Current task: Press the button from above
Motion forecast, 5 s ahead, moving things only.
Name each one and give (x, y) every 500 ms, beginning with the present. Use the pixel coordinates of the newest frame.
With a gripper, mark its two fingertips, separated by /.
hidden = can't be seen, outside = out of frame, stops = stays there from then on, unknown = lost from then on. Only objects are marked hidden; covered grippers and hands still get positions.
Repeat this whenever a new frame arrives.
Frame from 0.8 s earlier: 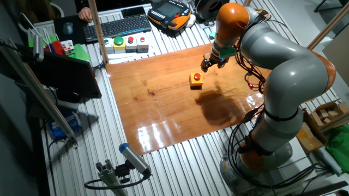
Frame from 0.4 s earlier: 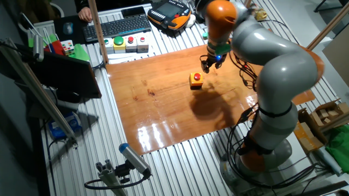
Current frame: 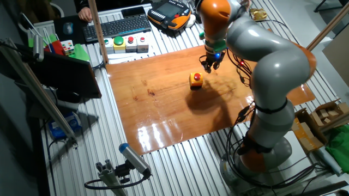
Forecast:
gripper: (208, 71)/(214, 68) (211, 70)/(211, 70) (211, 70)/(211, 70) (211, 70)/(211, 70) (211, 70)/(211, 70) (211, 70)/(211, 70) (207, 70)/(207, 70) (201, 70)/(201, 70) (199, 74)/(199, 74) (198, 76)/(198, 76) (197, 76)/(197, 76)

